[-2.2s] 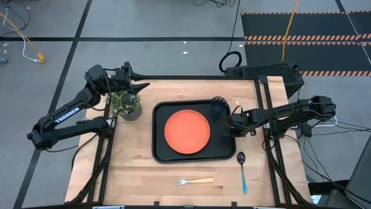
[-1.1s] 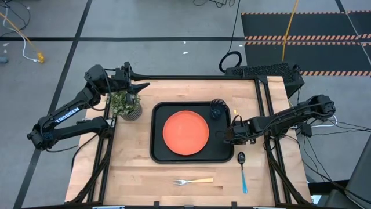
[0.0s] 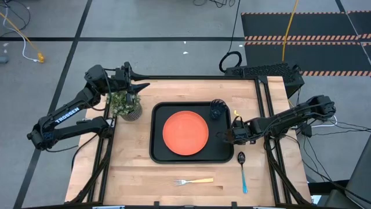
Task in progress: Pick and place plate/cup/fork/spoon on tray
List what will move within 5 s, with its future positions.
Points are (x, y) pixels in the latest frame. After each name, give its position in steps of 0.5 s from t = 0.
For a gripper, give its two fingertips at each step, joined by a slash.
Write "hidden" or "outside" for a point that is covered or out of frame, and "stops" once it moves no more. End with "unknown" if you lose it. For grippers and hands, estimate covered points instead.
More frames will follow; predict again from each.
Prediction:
robot's left gripper: (149, 78)/(150, 84) (149, 78)/(150, 84) (149, 77)/(150, 83) (149, 78)/(150, 84) (149, 78)/(150, 84) (145, 78)/(146, 84) (144, 76)/(145, 82) (139, 78)/(140, 84) stops
robot's right gripper: (228, 143)/(231, 143) (229, 143)/(231, 143) (230, 143)/(235, 143) (233, 145)/(238, 146) (230, 160)/(236, 161) (229, 175)/(236, 175) (214, 154)/(221, 152) (207, 146)/(213, 144) (196, 146)/(201, 144) (191, 140)/(195, 138) (199, 141)/(203, 139)

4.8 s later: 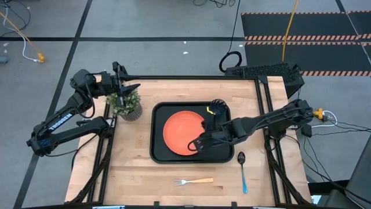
robot's right gripper: (199, 137)/(202, 134) (202, 145)/(205, 143) (197, 144)/(200, 141) (197, 141)/(201, 139) (191, 143)/(194, 141) (195, 144)/(196, 142) (198, 138)/(198, 138) (202, 136)/(202, 136) (202, 135)/(202, 135) (205, 136)/(205, 136) (208, 139)/(208, 139)

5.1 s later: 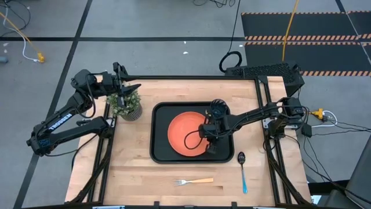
robot's left gripper: (140, 78)/(141, 84) (140, 78)/(141, 84) (140, 78)/(141, 84) (140, 78)/(141, 84) (140, 78)/(141, 84) (140, 78)/(141, 85) (143, 79)/(143, 86) (143, 79)/(143, 86) (143, 81)/(143, 88) (146, 91)/(145, 98) (150, 94)/(149, 101)
robot's right gripper: (208, 140)/(208, 140) (211, 141)/(211, 141) (212, 141)/(212, 141) (212, 141)/(212, 141) (212, 141)/(212, 141) (207, 134)/(207, 134) (203, 146)/(203, 146) (231, 170)/(234, 169) (228, 190)/(232, 189) (241, 180)/(247, 180) (239, 170)/(245, 170)

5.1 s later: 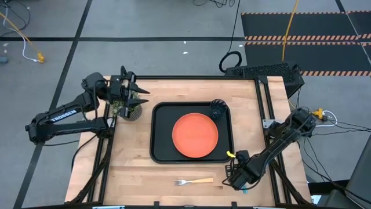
spoon with blue handle: (242, 172) (231, 170) (220, 168) (196, 153) (177, 141) (170, 137) (165, 142) stops
robot's left gripper: (150, 93)/(149, 100) (150, 94)/(149, 101) (150, 94)/(149, 101) (150, 95)/(148, 102) (142, 97)/(140, 104) (141, 95)/(141, 102) (141, 92)/(140, 99) (142, 93)/(141, 100) (150, 106)/(148, 113) (165, 116)/(164, 122) (171, 124)/(171, 130)
robot's right gripper: (239, 170)/(245, 170) (239, 173)/(241, 172) (237, 177)/(237, 177) (190, 153)/(190, 152) (172, 140)/(172, 140) (166, 135)/(166, 135) (165, 135)/(167, 133) (170, 160)/(171, 156) (198, 163)/(199, 158) (207, 110)/(210, 105) (204, 102)/(207, 97)

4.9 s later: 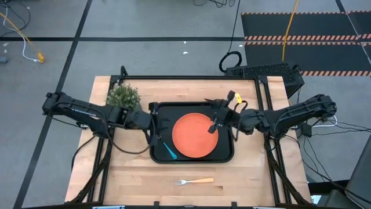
fork with peach handle: (194, 181) (194, 181) (194, 181) (194, 181) (194, 181) (194, 181) (193, 179) (192, 182) (184, 172) (181, 162) (190, 171)
robot's left gripper: (169, 120)/(169, 126) (176, 133)/(176, 139) (186, 155)/(185, 161) (193, 176)/(193, 182) (189, 179)/(190, 185) (188, 179)/(189, 184) (188, 178)/(189, 179) (186, 183)/(186, 183) (181, 166)/(181, 167) (176, 155)/(176, 156) (186, 163)/(185, 163)
robot's right gripper: (202, 102)/(205, 98) (215, 95)/(218, 91) (223, 94)/(227, 90) (229, 93)/(233, 89) (228, 98)/(231, 94) (230, 98)/(234, 94) stops

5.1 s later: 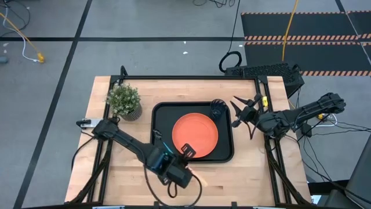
fork with peach handle: (191, 172) (195, 178) (178, 158) (173, 149) (170, 144) (167, 140) (165, 135) (165, 132) (165, 132) (168, 135) (169, 138)
robot's left gripper: (185, 162)/(185, 163) (189, 171)/(189, 172) (176, 153)/(176, 154) (169, 144)/(169, 145) (170, 143)/(170, 143) (167, 139)/(167, 139) (164, 131)/(164, 131) (165, 126)/(163, 127) (165, 129)/(164, 129) (167, 131)/(166, 131) (169, 133)/(168, 133)

